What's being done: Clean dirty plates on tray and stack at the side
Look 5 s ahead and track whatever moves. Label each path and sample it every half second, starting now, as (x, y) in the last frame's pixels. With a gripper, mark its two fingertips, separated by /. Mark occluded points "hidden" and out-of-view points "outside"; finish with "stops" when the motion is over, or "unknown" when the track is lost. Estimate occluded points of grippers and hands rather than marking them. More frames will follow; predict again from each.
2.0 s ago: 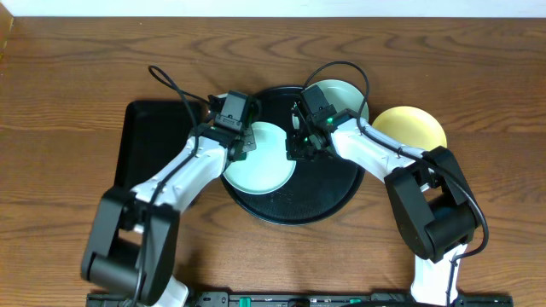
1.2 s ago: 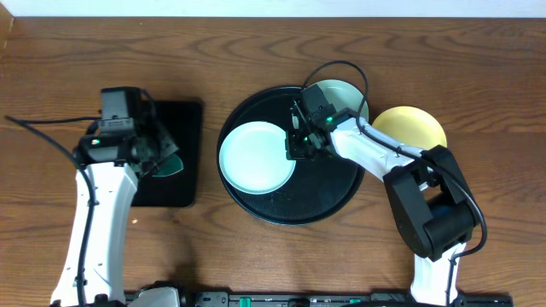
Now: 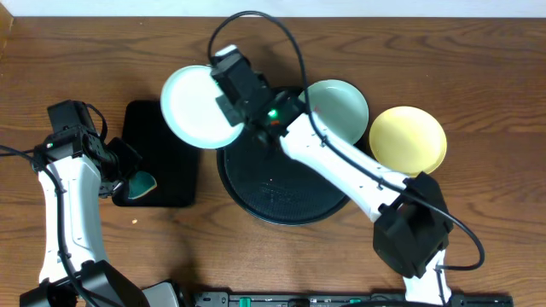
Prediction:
light green plate: (202, 107) (177, 104) (165, 84) (163, 78) (180, 83) (269, 79) (373, 90) (418, 123) (410, 140) stops
green and yellow sponge: (139, 181) (139, 181) (139, 181) (139, 181) (139, 181) (147, 175) (161, 164) (173, 156) (174, 155) (167, 150) (166, 146)
robot's left gripper: (129, 172)/(131, 170) (129, 172)/(131, 170) (129, 172)/(131, 170) (129, 172)/(131, 170) (129, 172)/(131, 170) (131, 169)/(133, 167) (156, 154)/(157, 152) (167, 145)/(169, 144) (167, 144)/(169, 143) (160, 140)/(162, 139) (162, 133)/(165, 132)
robot's right gripper: (235, 88)/(235, 88) (203, 85)/(203, 85) (194, 62)/(194, 62) (189, 55)/(189, 55) (209, 64)/(209, 64) (307, 49)/(307, 49) (433, 81)/(433, 81) (462, 130)/(462, 130) (442, 138)/(451, 142) (396, 91)/(411, 92) (362, 113)/(370, 112)

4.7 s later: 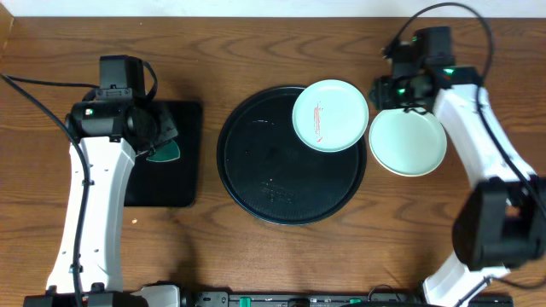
light green plate: (330, 116) (330, 116) (304, 135) (288, 147) (284, 148) stops
green and yellow sponge: (163, 146) (167, 146) (167, 145) (173, 144) (210, 141) (256, 149) (274, 154) (278, 156) (285, 164) (281, 158) (277, 163)
robot's left gripper: (157, 131)/(160, 130) (162, 133)/(165, 132) (162, 131)/(164, 130) (166, 128)/(168, 128) (202, 124)/(205, 124) (260, 140)/(262, 139) (273, 148)/(275, 148) (279, 149)/(281, 148) (283, 158)/(285, 157) (283, 149)/(285, 148) (263, 156)/(265, 155)
robot's right gripper: (369, 95)/(382, 94) (366, 112)/(367, 112) (347, 121)/(347, 121) (318, 134)/(320, 134) (317, 142)/(317, 142) stops

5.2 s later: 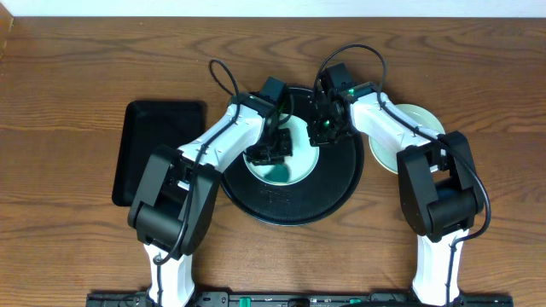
light green plate: (282, 149) (282, 149) (281, 150) (280, 150) (275, 148) (249, 132) (215, 113) (174, 101) (156, 90) (151, 78) (154, 82)
green and yellow sponge: (276, 167) (278, 152) (251, 145) (215, 139) (178, 137) (134, 151) (109, 159) stops
robot's left gripper: (279, 161)/(281, 161) (284, 142)/(286, 142) (258, 153)/(260, 153) (249, 119)/(252, 119) (170, 125)/(172, 124) (103, 147)/(105, 145) (97, 151)/(99, 149) stops
robot's right gripper: (314, 142)/(314, 142) (314, 142)/(314, 142) (314, 142)/(314, 142) (313, 143)/(313, 143) (313, 143)/(313, 143) (291, 130)/(291, 130) (247, 95)/(247, 95) (207, 77)/(207, 77) (185, 65)/(185, 65) (178, 46)/(178, 46) (178, 46)/(178, 46)

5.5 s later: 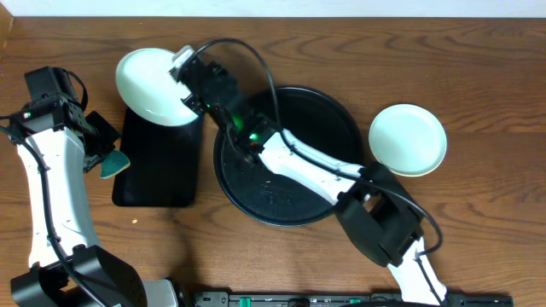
light green plate: (158, 87) (272, 92) (386, 97) (415, 136) (405, 138) stops
green and yellow sponge: (111, 159) (132, 152) (153, 145) (155, 142) (152, 140) (159, 148) (166, 154) stops
robot's left gripper: (100, 151)/(102, 149) (108, 147)/(110, 145) (145, 132)/(147, 131) (148, 129)/(150, 128) (144, 127)/(146, 126) (157, 138)/(159, 138) (155, 151)/(175, 147) (123, 116)/(157, 109) (114, 111)/(150, 103) stops
robot's right gripper: (193, 63)/(193, 63) (301, 70)/(301, 70) (434, 98)/(434, 98) (456, 135)/(457, 135) (434, 139)/(454, 148) (405, 106)/(435, 112) (401, 108)/(432, 113) (408, 96)/(453, 102) (437, 98)/(494, 100) (459, 106)/(524, 110) (428, 152)/(484, 152)

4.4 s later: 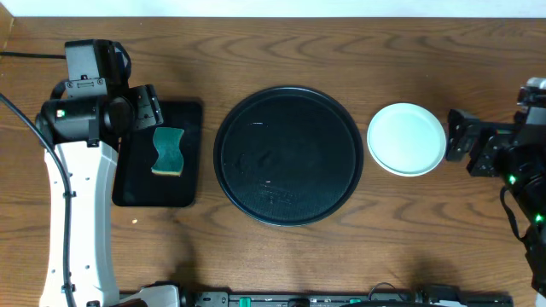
robot's left gripper: (114, 111)/(150, 103) (114, 111)/(150, 103) (113, 111)/(150, 103) (113, 111)/(150, 103) (113, 111)/(150, 103) (120, 96)/(157, 88) (142, 148)/(178, 145) (153, 175)/(187, 173) stops
robot's right gripper: (453, 109)/(516, 113) (440, 141)/(500, 141) (410, 171)/(458, 171) (407, 174)/(454, 173) stops

